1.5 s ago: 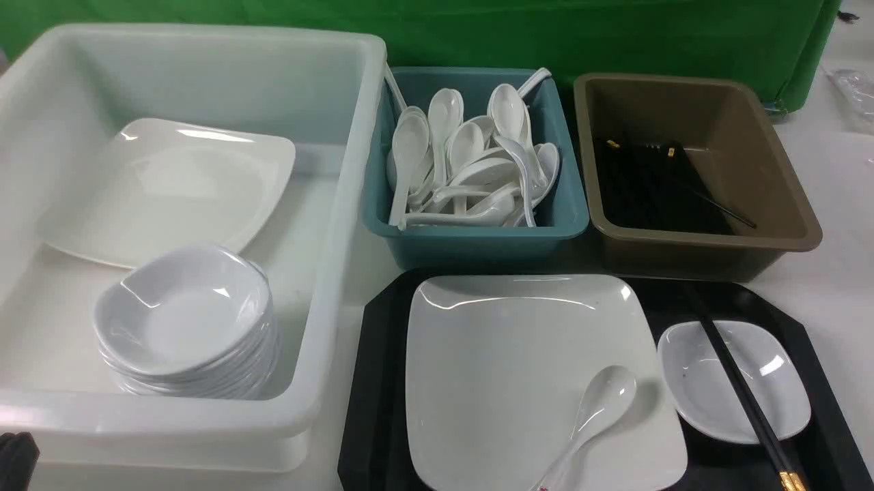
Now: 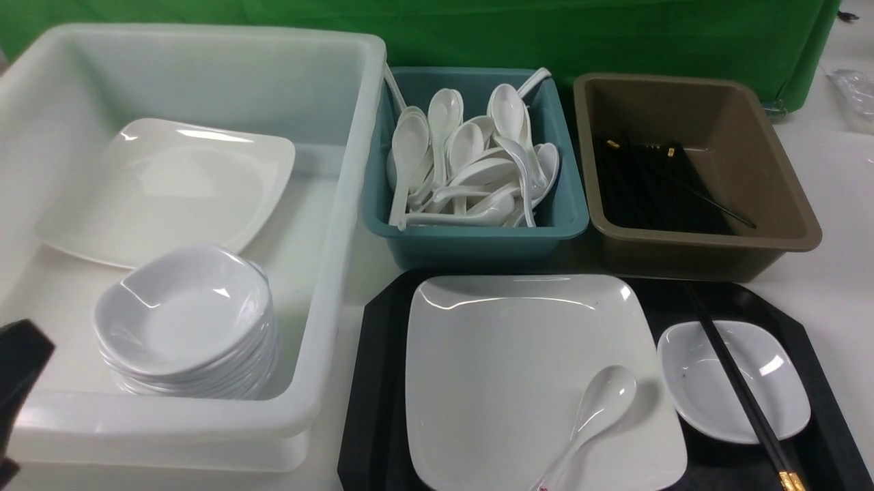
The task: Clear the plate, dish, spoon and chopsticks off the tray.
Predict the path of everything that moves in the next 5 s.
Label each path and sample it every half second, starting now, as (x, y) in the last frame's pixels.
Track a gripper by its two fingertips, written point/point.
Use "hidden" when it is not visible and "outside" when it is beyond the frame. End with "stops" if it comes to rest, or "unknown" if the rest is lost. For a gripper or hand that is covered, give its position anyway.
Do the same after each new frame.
black chopsticks with gold ends: (743, 391) (743, 391) (743, 391) (743, 391) (743, 391) (745, 391) (735, 298) (714, 143) (686, 100) (666, 161) (658, 185)
robot's left gripper: (31, 345)/(33, 345) (288, 322)/(290, 323) (329, 354)/(331, 356) (316, 334)/(318, 335) (277, 330)/(279, 332) (276, 335)/(278, 337) (275, 337)/(277, 339) (214, 169)/(216, 171) (217, 179)/(220, 181) (245, 223)/(247, 225) (246, 225)/(248, 227)
robot's right gripper: outside outside outside (850, 359)/outside (757, 402)/(792, 393) (724, 395)/(759, 387) (748, 410)/(760, 406) (686, 130)/(698, 128) (671, 92)/(716, 95) (736, 268)/(759, 250) (705, 427)/(719, 397)

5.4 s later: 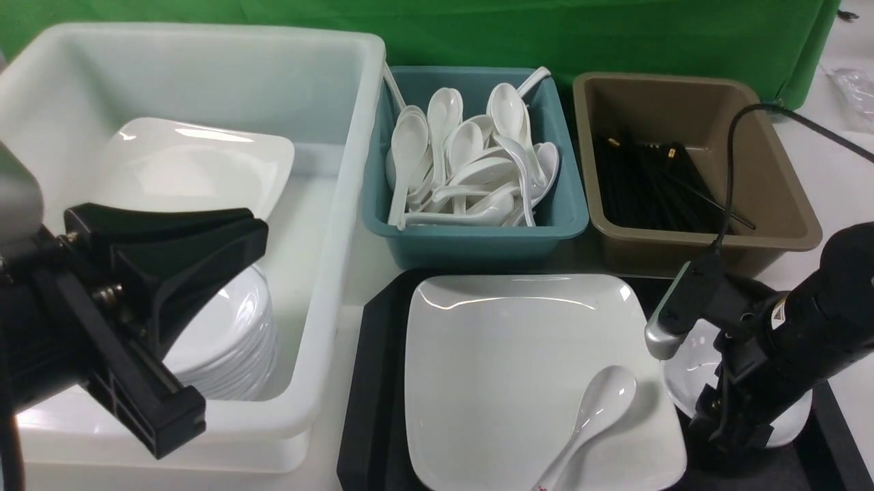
small white dish: (736, 382) (733, 387) (743, 317) (672, 280) (482, 289) (292, 300) (178, 306) stops
white spoon with red mark: (586, 428) (586, 428) (586, 428) (586, 428) (586, 428) (586, 428) (586, 428) (586, 428) (589, 429) (562, 426) (576, 239)
robot's left gripper: (248, 229)/(250, 231) (248, 230)/(250, 232) (252, 240)/(254, 242) (200, 310)/(202, 312) outside outside (128, 408)/(130, 410) (438, 401)/(440, 403) (532, 434)/(565, 470) (539, 445)/(550, 458) (570, 319)/(577, 325)
robot's right gripper: (701, 426)/(724, 376) (704, 447)/(724, 395) (711, 408)/(716, 394) (585, 235)/(589, 228) (160, 289)/(163, 281) (152, 373)/(179, 306) (388, 224)/(393, 215) (843, 438)/(853, 428) outside outside outside

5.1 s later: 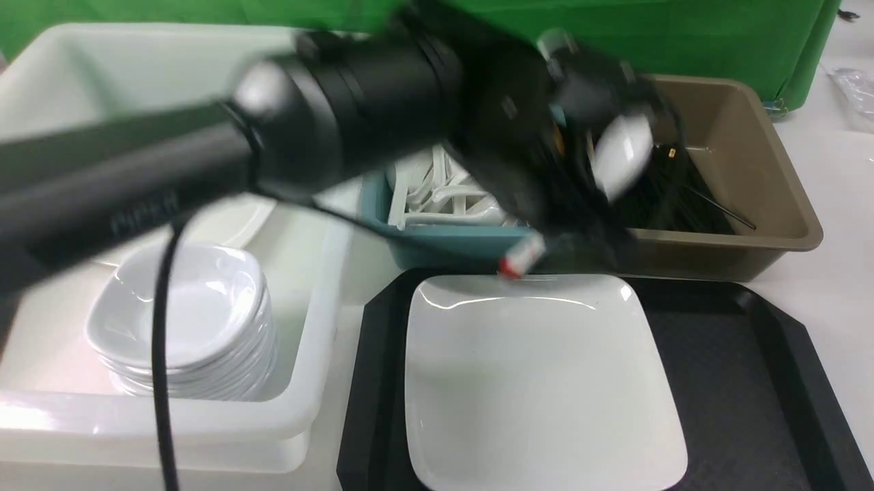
white spoon with red mark: (582, 192) (473, 79) (450, 126) (441, 145) stops
white square plate: (541, 383) (541, 383) (541, 383) (543, 382) (545, 380) (545, 383) (532, 407) (571, 329) (369, 44) (200, 128) (175, 165)
robot's left gripper: (562, 216)/(569, 221) (441, 88)/(461, 96) (464, 118)/(482, 132) (447, 470)/outside (447, 437)/outside (449, 454)/(439, 482) outside (491, 411)/(490, 417) (292, 104)/(294, 110) (168, 150)/(170, 154) (205, 204)/(205, 206)

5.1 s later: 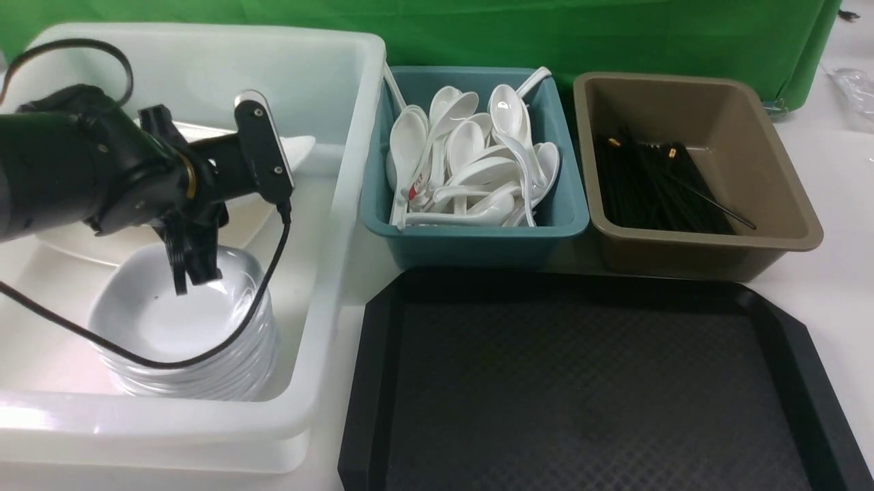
white square plate: (178, 170) (175, 166) (171, 184) stops
robot's left gripper: (207, 206)/(208, 208) (208, 200)/(211, 205) (203, 185)/(224, 225) (248, 90)/(257, 95) (93, 269)/(94, 269) (99, 338)/(101, 339) (102, 341)/(103, 342) stops

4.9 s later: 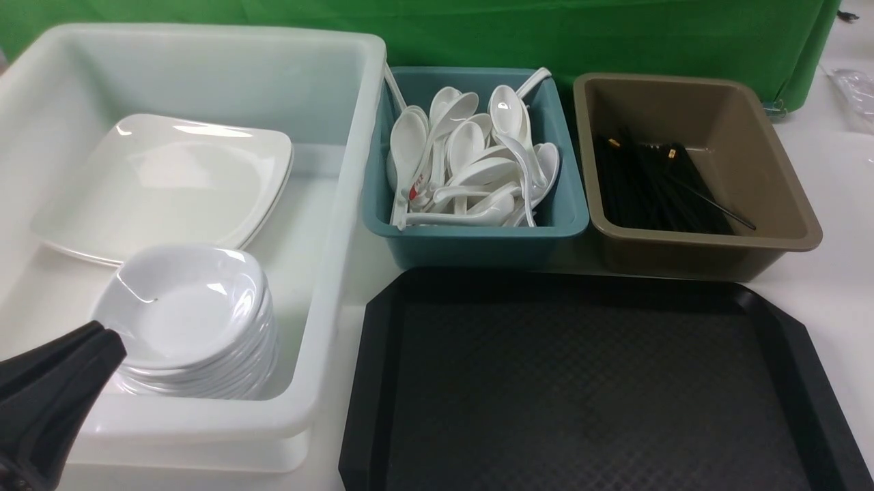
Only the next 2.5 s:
robot's left gripper: (106, 342)/(108, 343) (105, 353)/(107, 355) (10, 430)/(12, 430) (28, 451)/(30, 451) stops

